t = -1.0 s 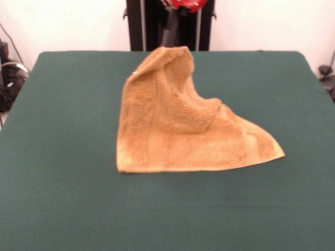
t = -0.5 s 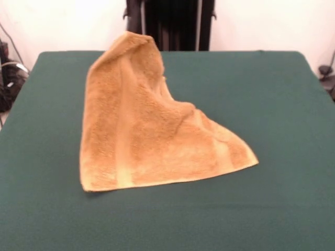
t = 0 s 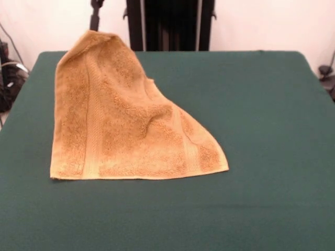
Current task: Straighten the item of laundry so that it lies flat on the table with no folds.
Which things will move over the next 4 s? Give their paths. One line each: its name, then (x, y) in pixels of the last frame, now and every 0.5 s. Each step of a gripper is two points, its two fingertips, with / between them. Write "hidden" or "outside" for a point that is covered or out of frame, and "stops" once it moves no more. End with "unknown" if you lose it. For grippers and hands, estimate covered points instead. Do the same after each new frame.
orange towel: (125, 118) (126, 124) (129, 128) (131, 132) (133, 133) (132, 133) (131, 132) (130, 130) (129, 130)
gripper: (94, 36)/(94, 36) (84, 52)/(84, 52) (94, 64)/(94, 64) (107, 79)/(107, 79) (113, 89)/(113, 89) (108, 87)/(108, 87) (101, 78)/(101, 78) (91, 72)/(91, 72) (84, 76)/(84, 76)

